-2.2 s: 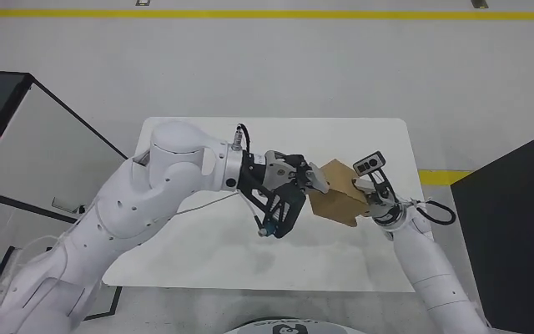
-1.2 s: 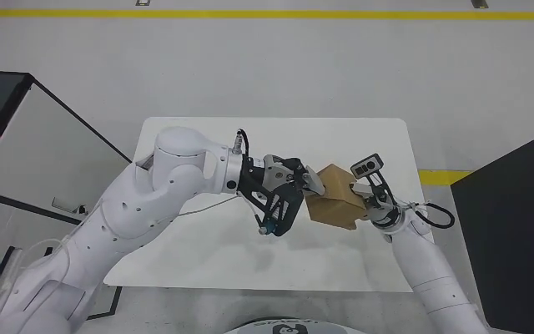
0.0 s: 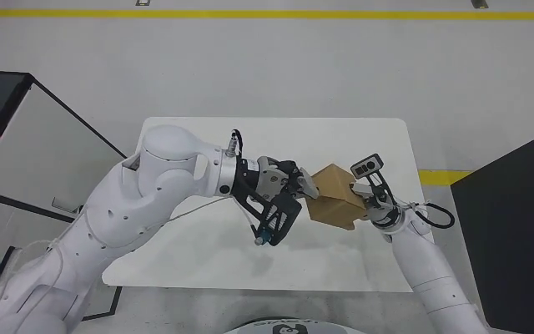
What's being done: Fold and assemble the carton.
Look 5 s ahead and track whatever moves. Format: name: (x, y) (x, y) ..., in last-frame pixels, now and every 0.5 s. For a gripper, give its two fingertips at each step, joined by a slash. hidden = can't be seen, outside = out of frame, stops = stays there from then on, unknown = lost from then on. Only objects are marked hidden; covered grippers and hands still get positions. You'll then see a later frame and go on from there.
robot's left gripper: (319, 189)/(319, 189) (324, 187)/(323, 187) (327, 188)/(327, 188) (329, 192)/(329, 192) (327, 197)/(327, 198) (330, 199)/(329, 199) (333, 200)/(333, 200) (335, 200)/(334, 201) (328, 190)/(328, 191) (325, 192)/(325, 193) (331, 200)/(331, 200)

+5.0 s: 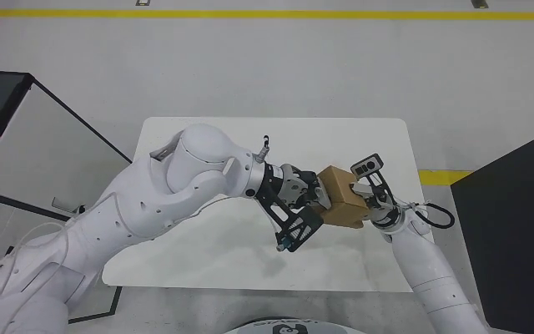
brown cardboard carton: (341, 196) (339, 196) (337, 196) (336, 196) (336, 196) (335, 196) (335, 196) (336, 195) (338, 187) (334, 178) (320, 169)
robot's left gripper: (331, 200)/(331, 200) (335, 199)/(335, 199) (331, 189)/(331, 189) (326, 187)/(326, 187) (306, 163)/(306, 163) (270, 144)/(268, 159) (207, 116)/(216, 192) (188, 124)/(202, 203) stops
robot's right gripper: (346, 189)/(345, 190) (346, 189)/(345, 190) (346, 189)/(345, 190) (346, 189)/(345, 190) (346, 189)/(345, 190) (346, 189)/(345, 190) (346, 189)/(345, 190) (346, 189)/(345, 190) (331, 193)/(331, 193) (324, 191)/(324, 191) (307, 187)/(307, 187)

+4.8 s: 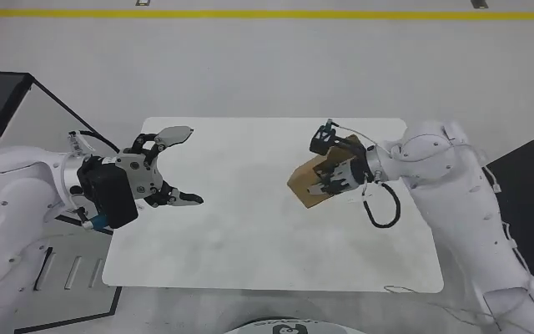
brown cardboard carton: (325, 171) (313, 166) (302, 168) (292, 170) (292, 171) (293, 177) (294, 184) (289, 185) stops
robot's right gripper: (310, 190)/(310, 189) (304, 187)/(304, 186) (298, 186)/(298, 186) (291, 187)/(290, 187) (291, 188)/(291, 187) (298, 197)/(298, 196) (296, 199)/(296, 199) (290, 201)/(290, 201) (289, 203)/(289, 200) (288, 214)/(286, 184) (286, 210)/(286, 176)

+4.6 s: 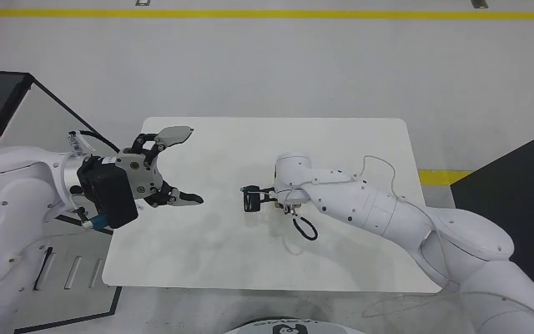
robot's left gripper: (188, 124)/(202, 203) (188, 124)/(202, 203) (188, 124)/(202, 203) (188, 124)/(202, 203) (188, 124)/(202, 203) (188, 124)/(202, 203) (220, 144)/(228, 216) (246, 172)/(247, 234) (258, 183)/(256, 228) (273, 185)/(270, 203) (274, 185)/(277, 180)
robot's right gripper: (287, 214)/(285, 182) (286, 208)/(287, 174) (285, 207)/(296, 159) (307, 205)/(313, 162) (318, 179)/(320, 154) (349, 148)/(339, 158) (349, 148)/(339, 158) (349, 148)/(339, 158) (349, 148)/(339, 158) (349, 148)/(339, 158) (343, 156)/(339, 166)

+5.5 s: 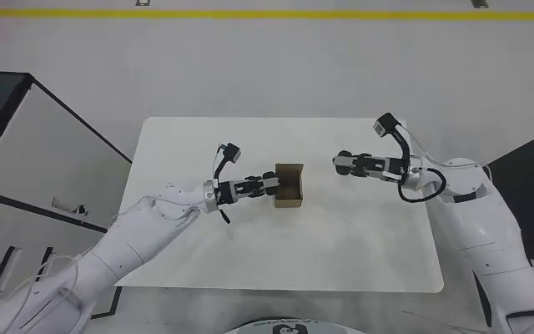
robot's left gripper: (280, 181)/(280, 181) (260, 184)/(260, 184) (266, 186)/(266, 186) (275, 187)/(275, 187) (279, 189)/(279, 189) (280, 187)/(280, 187) (283, 191)/(284, 191) (285, 189)/(285, 189) (288, 191)/(288, 191) (287, 186)/(287, 186) (287, 186)/(287, 186)
robot's right gripper: (332, 162)/(332, 163) (315, 180)/(315, 180) (309, 184)/(309, 184) (299, 180)/(299, 181) (292, 181)/(292, 181) stops

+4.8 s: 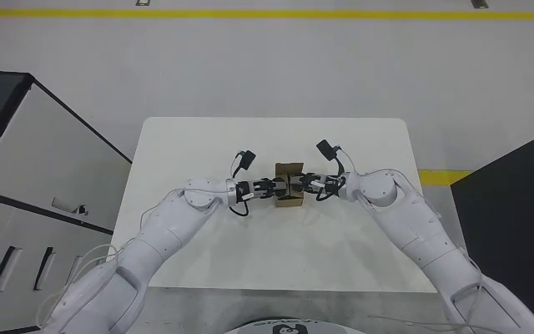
robot's left gripper: (287, 186)/(287, 186) (287, 185)/(287, 185) (287, 188)/(288, 188) (286, 188)/(286, 188) (286, 188)/(286, 188) (286, 188)/(286, 188) (286, 188)/(286, 188) (286, 185)/(286, 185) (269, 188)/(281, 185) (264, 195)/(277, 193) (274, 211)/(287, 211)
robot's right gripper: (290, 182)/(290, 182) (291, 181)/(291, 181) (293, 182)/(293, 182) (292, 183)/(292, 184) (292, 183)/(292, 183) (292, 183)/(292, 183) (293, 183)/(293, 183) (295, 176)/(295, 177) (309, 163)/(314, 181) (326, 147)/(325, 168) (309, 135)/(311, 154)

